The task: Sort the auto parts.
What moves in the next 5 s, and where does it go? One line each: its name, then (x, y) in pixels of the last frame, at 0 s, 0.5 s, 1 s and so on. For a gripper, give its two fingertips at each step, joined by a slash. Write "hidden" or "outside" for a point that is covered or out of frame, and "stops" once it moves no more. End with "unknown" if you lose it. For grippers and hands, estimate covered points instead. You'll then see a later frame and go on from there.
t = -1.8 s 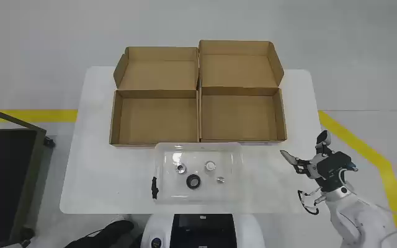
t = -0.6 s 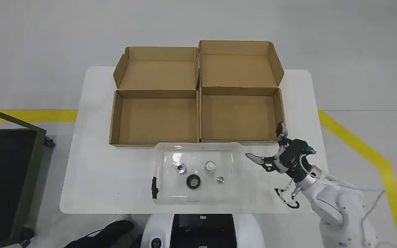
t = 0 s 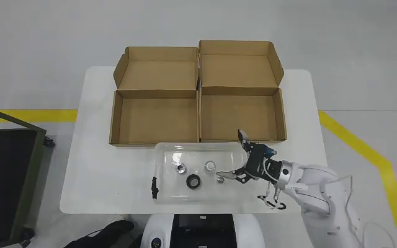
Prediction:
small white dropper bottle: (210, 167) (210, 167) (210, 167) (210, 167) (210, 166) (210, 153) (211, 138) (214, 131) (217, 125) (220, 120) (223, 117)
robot's right gripper: (217, 176)/(235, 132) (206, 191)/(217, 146) (206, 189)/(215, 152) (206, 180)/(212, 155) (205, 172)/(208, 160) (204, 159)/(208, 146) (212, 140)/(220, 125) (228, 123)/(233, 110) (231, 116)/(237, 104) (211, 126)/(218, 116) (217, 118)/(225, 111)

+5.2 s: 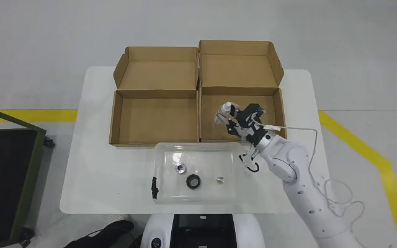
small amber part with metal cap: (220, 180) (220, 180) (220, 180) (220, 180) (220, 180) hidden hidden (220, 180) (220, 180) (219, 179) (212, 167)
robot's right gripper: (218, 114)/(225, 106) (213, 113)/(220, 106) (209, 118)/(222, 106) (204, 131)/(229, 99) (198, 170)/(215, 128) (209, 193)/(219, 149) (215, 196)/(220, 156) (220, 190)/(222, 161) (219, 187)/(219, 167) (217, 181)/(217, 175) (208, 168)/(209, 162)

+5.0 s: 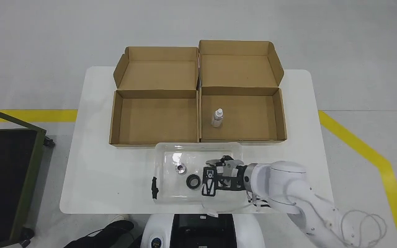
small amber part with metal cap: (213, 169) (205, 143) (202, 128) (205, 123) (211, 124) (230, 124) (235, 124) (235, 122) (234, 120) hidden (233, 118)
robot's right gripper: (209, 170)/(209, 164) (196, 149)/(199, 143) (204, 132)/(208, 123) (208, 127)/(211, 119) (211, 126)/(214, 120) (229, 125)/(232, 120) (233, 126)/(236, 122) (233, 121)/(236, 118) (230, 122)/(236, 115) (226, 121)/(237, 106) (216, 138)/(232, 112)

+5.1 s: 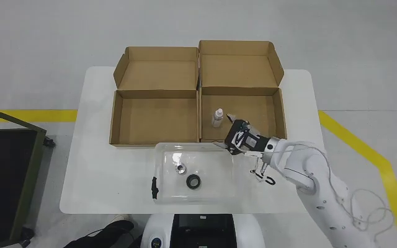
black cylindrical bushing: (194, 182) (194, 182) (194, 182) (194, 182) (193, 181) (193, 179) (196, 160) (200, 143) (205, 131) (206, 124) (197, 127)
robot's right gripper: (213, 144)/(228, 116) (199, 175)/(210, 139) (195, 191)/(202, 155) (192, 195)/(198, 161) (190, 195)/(194, 165) (188, 189)/(190, 171) (187, 173)/(192, 154) (193, 150)/(202, 130) (198, 137)/(209, 115) (202, 131)/(213, 108) (187, 136)/(197, 117)

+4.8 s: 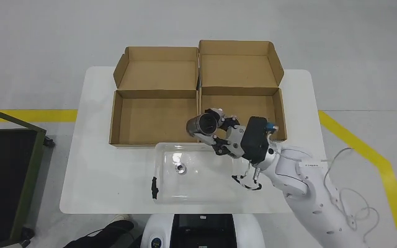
black cylindrical bushing: (202, 125) (188, 129) (181, 125) (181, 123) (183, 125) (183, 125) (184, 126) stops
robot's right gripper: (195, 133)/(205, 112) (179, 137)/(188, 119) (173, 131)/(181, 116) (175, 130)/(183, 115) (177, 131)/(184, 116) (175, 130)/(184, 112) (164, 143)/(172, 117) (163, 178)/(168, 148) (173, 182)/(177, 154) (176, 181)/(180, 157) (177, 173)/(179, 161)

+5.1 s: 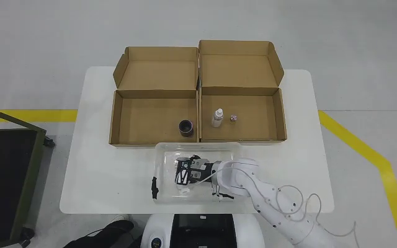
silver metal bushing: (181, 169) (176, 161) (171, 153) (185, 135) (195, 128) (184, 138) (174, 137) (163, 126) (158, 125) (156, 126) hidden
robot's right gripper: (177, 172)/(179, 161) (172, 166)/(174, 154) (166, 159)/(170, 144) (178, 141)/(184, 125) (188, 134)/(195, 118) (177, 144)/(182, 130) (168, 144)/(172, 132) (158, 131)/(162, 120) (157, 129)/(160, 118) (160, 131)/(163, 120) (155, 128)/(160, 112)

